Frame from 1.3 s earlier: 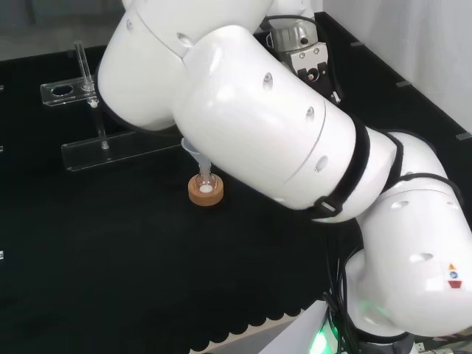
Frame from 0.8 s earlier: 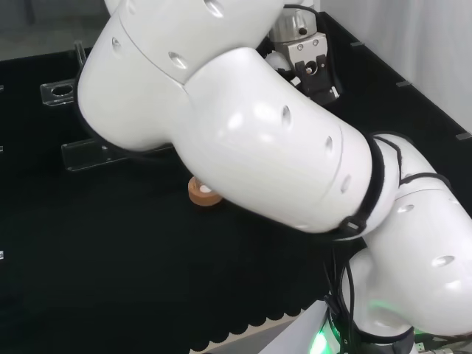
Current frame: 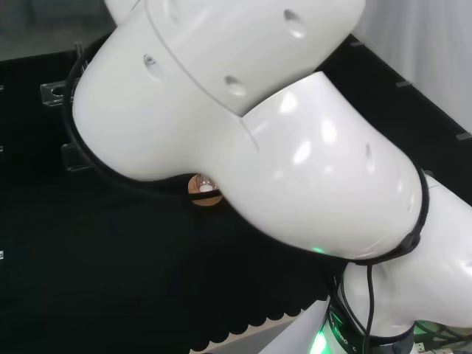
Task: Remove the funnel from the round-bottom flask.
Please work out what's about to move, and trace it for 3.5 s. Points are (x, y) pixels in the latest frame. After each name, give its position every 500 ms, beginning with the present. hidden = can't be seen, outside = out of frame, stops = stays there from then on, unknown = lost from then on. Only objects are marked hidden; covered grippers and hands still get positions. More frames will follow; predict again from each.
robot's hand: (227, 99) (206, 112) (194, 124) (196, 135) (193, 141) (192, 147) (195, 152) (197, 148)

